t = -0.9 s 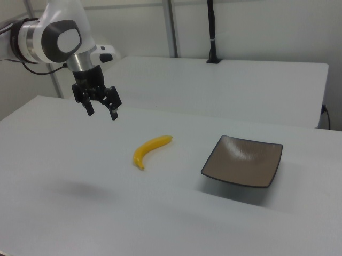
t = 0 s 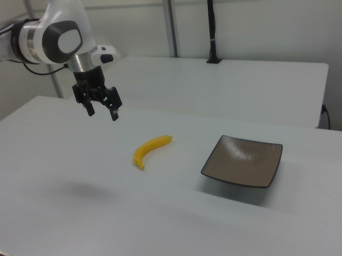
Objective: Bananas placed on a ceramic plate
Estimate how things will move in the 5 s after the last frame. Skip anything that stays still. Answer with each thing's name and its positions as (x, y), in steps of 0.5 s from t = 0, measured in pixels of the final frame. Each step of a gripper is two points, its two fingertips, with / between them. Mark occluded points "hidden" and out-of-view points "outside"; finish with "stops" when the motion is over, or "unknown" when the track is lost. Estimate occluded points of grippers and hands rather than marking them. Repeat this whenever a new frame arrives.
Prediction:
gripper: (115, 119)/(94, 115) (115, 120)/(94, 116) (115, 120)/(93, 116) (115, 120)/(93, 116) (115, 120)/(93, 116) (115, 121)/(94, 117) (120, 121)/(101, 116) (128, 125)/(111, 118) (139, 142)/(125, 135) (151, 146)/(137, 137) (157, 152)/(143, 143)

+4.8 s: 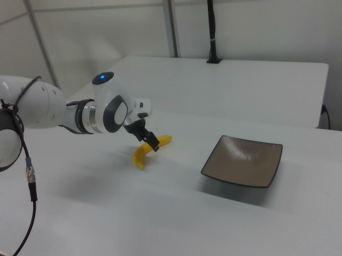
yellow banana: (149, 148) (151, 147) (152, 142) (154, 134) (168, 125) (192, 138) (216, 151) (233, 161) (236, 161) (239, 162) (241, 163)
gripper: (157, 150)/(142, 141) (156, 154)/(144, 147) (153, 151)/(149, 148) (156, 138)/(151, 135) (171, 129)/(166, 127) (205, 139)/(199, 137) (230, 149)/(223, 146) (235, 149)/(216, 140) (223, 157)/(204, 146) (183, 144)/(162, 135) (144, 125)/(121, 117)

